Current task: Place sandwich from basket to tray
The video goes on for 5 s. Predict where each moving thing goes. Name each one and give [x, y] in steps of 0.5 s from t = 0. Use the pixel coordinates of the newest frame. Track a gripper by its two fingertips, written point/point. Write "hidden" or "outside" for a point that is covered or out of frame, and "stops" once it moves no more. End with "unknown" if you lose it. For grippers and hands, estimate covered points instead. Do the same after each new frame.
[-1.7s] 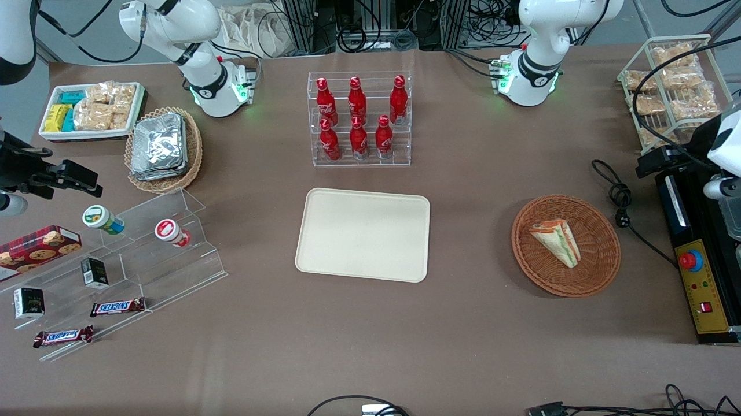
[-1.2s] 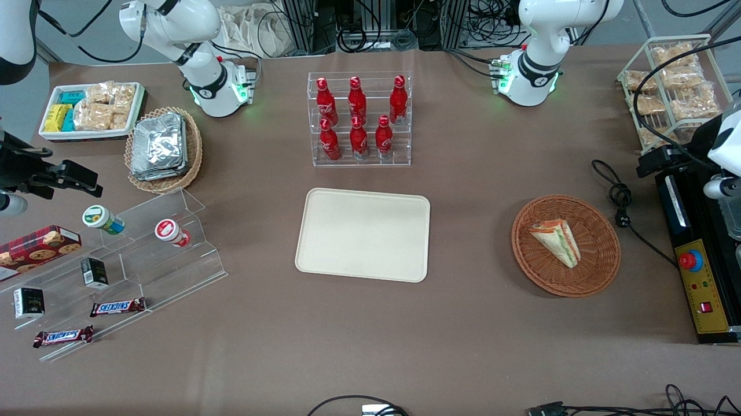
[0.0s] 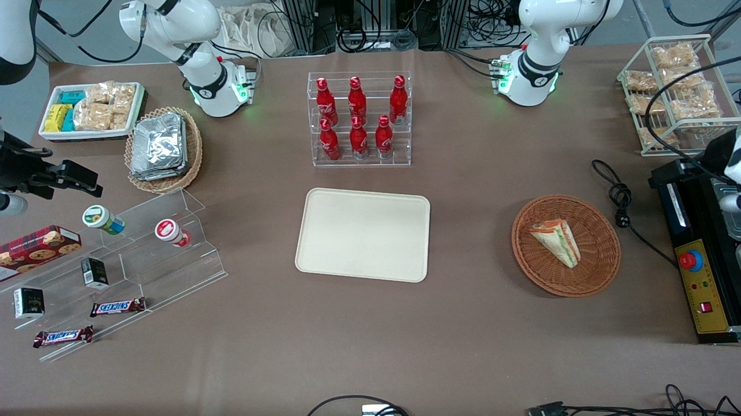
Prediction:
wrapped triangular sandwich: [558, 242] [558, 242] [558, 242] [558, 242] [558, 242] [558, 242] [558, 242] [558, 240] [576, 232] [589, 222] [524, 209]
gripper: [652, 183]/[697, 176] [646, 209]/[687, 200] [613, 233]/[645, 220] [569, 248]/[595, 232] [556, 251]/[581, 234] [548, 251]/[572, 235] [545, 247]/[569, 231] [547, 242]/[559, 234] [559, 243]/[567, 238] [582, 225]/[591, 223] [513, 213]/[523, 212]

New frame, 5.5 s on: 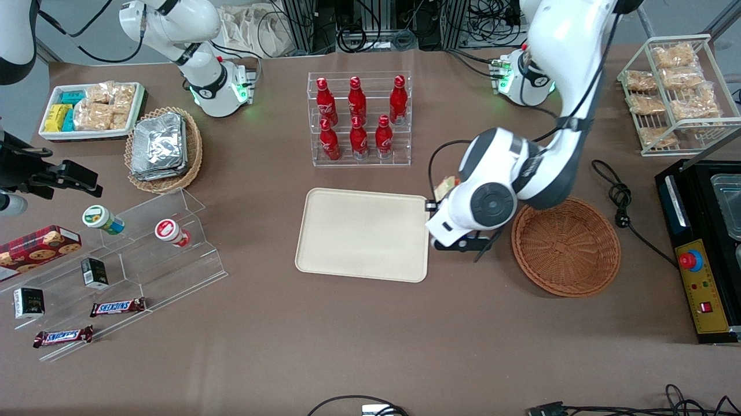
wrapped triangular sandwich: [449, 207] [420, 221] hidden hidden hidden [406, 229] stops
gripper: [441, 207]/[452, 207] [415, 221]/[426, 221] [405, 221]/[416, 222] [405, 222]/[417, 224] [400, 222]/[423, 226] [406, 245]/[438, 249] [480, 244]/[519, 243] [554, 215]/[601, 211] [614, 192]/[664, 186] stops

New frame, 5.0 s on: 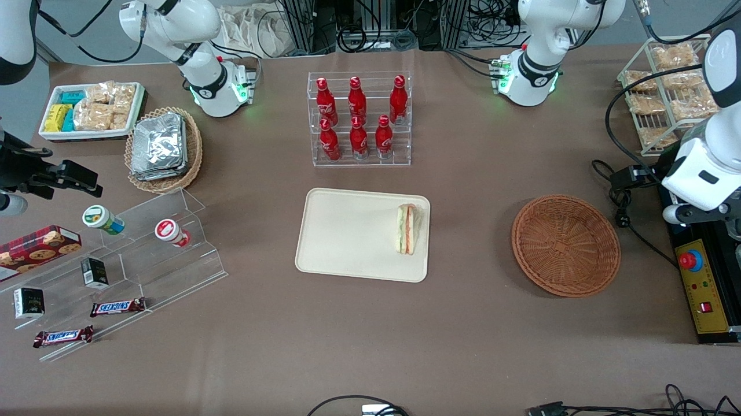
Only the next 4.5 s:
gripper: [617, 188]/[665, 182] [617, 187]/[665, 181] [628, 177]/[676, 170] [628, 167]/[673, 160] [627, 169]/[671, 161] [631, 170]/[675, 162] stops

